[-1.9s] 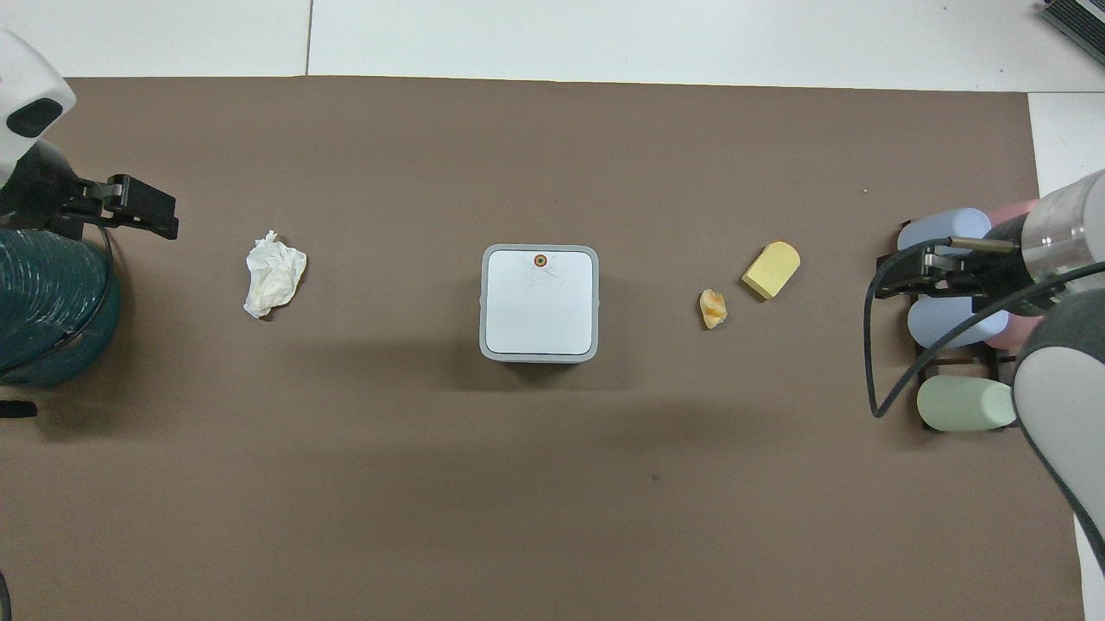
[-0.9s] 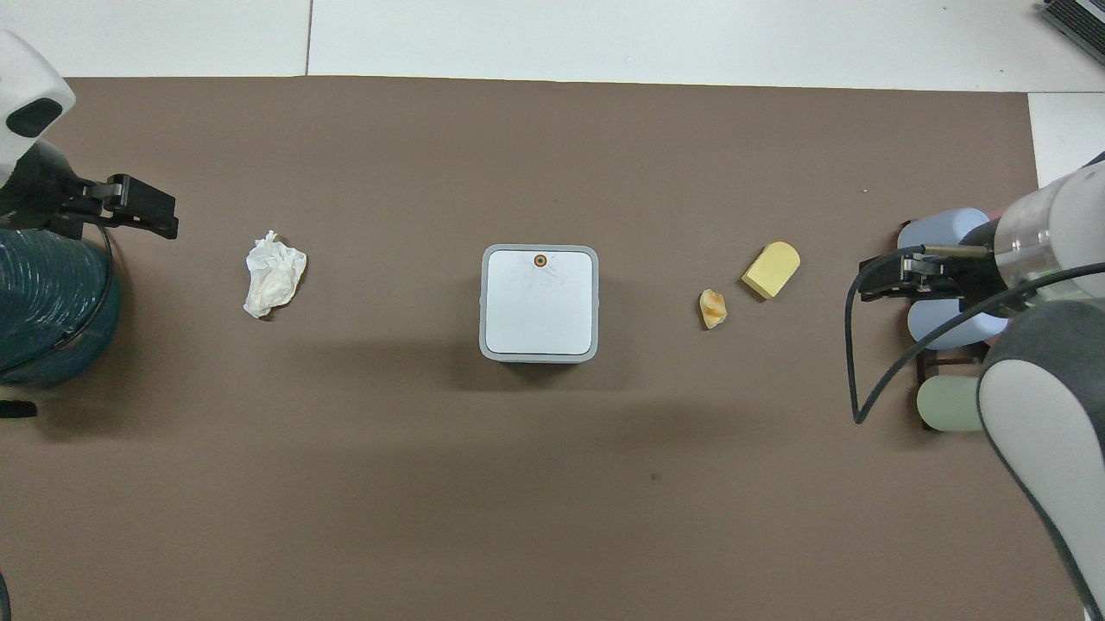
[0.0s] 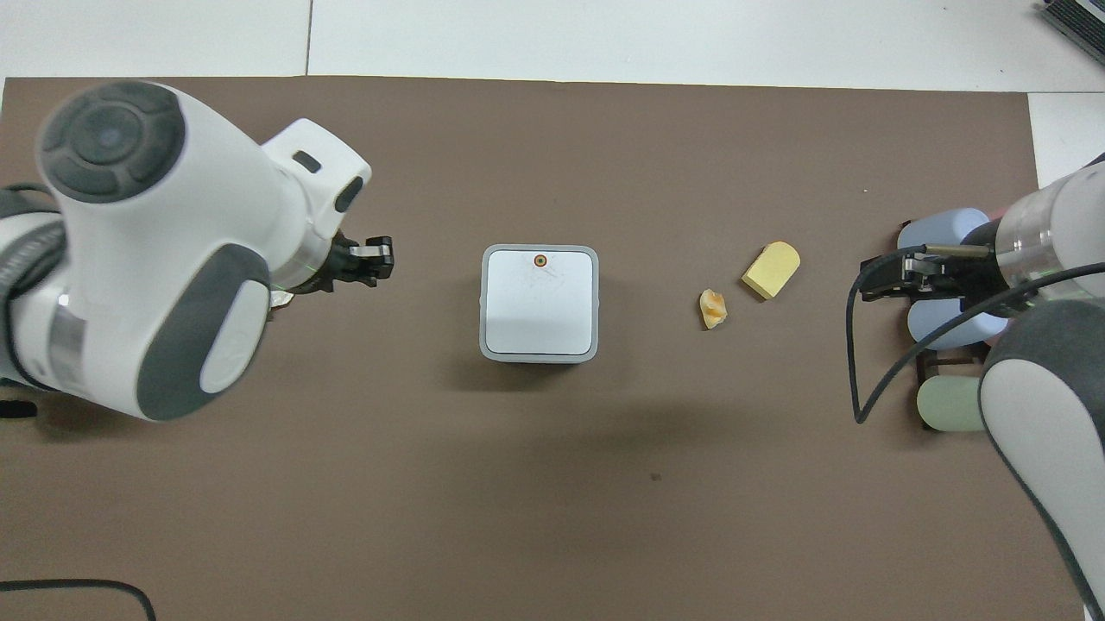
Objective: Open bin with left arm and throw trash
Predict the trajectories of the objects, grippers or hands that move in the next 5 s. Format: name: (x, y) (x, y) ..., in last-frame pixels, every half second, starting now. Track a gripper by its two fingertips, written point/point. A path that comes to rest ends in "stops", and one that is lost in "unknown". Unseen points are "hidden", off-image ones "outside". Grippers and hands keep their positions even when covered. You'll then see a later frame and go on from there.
white bin lid: (539, 302) (539, 302) (539, 302) (539, 302) (539, 302) (539, 327) (539, 336) stops
large yellow bread piece: (772, 269) (772, 269) (772, 269) (772, 269) (772, 269) (772, 269) (772, 269) (772, 269) (751, 252) (728, 252) (601, 290)
robot's left gripper: (363, 272)/(318, 278) (451, 289)/(450, 289) (491, 265)/(490, 266) (532, 276)/(531, 276) (536, 279)/(535, 279) (450, 241)/(449, 242) (350, 244)/(349, 244) (275, 274)/(250, 275) (280, 279)/(232, 279) (280, 280)/(269, 280) (265, 260)/(263, 260)
robot's right gripper: (960, 301)/(868, 291) (960, 301)/(868, 291) (962, 302)/(871, 292) (966, 304)/(875, 293) (944, 293)/(861, 281) (907, 277)/(833, 265) (838, 254)/(777, 244) (785, 281)/(745, 277) (746, 261)/(742, 260) (649, 242)/(644, 239) (570, 282)/(563, 277)

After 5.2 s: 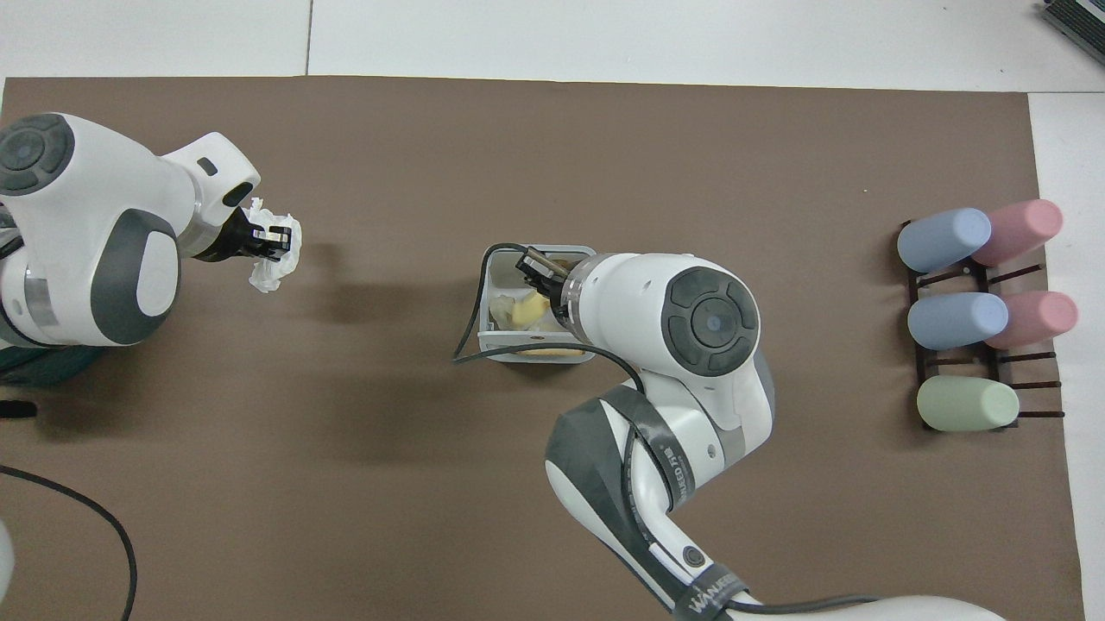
crumpled white tissue: (273, 245) (344, 240) (444, 242) (517, 286) (543, 308) stops
small bread scrap: hidden hidden (713, 309) (712, 309) (703, 278) (634, 261) (561, 260) (562, 273) (578, 300) stops
robot's left gripper: (271, 250)/(269, 250) (340, 238)/(337, 238) (485, 243)/(483, 244) (544, 319)/(536, 322) (546, 272)/(500, 302) (425, 227)/(375, 265) (178, 233)/(110, 251) (95, 250)/outside (118, 229)/(20, 223) (134, 238)/(38, 232) (145, 244)/(48, 237)
robot's right gripper: (560, 300)/(534, 280) (632, 274)/(573, 239) (733, 272)/(673, 261) (724, 310)/(693, 310) (711, 289)/(706, 288) (633, 258)/(628, 256) (578, 276)/(563, 270) (613, 281)/(551, 256) (728, 249)/(660, 221) (895, 254)/(813, 231) (975, 271)/(883, 251)

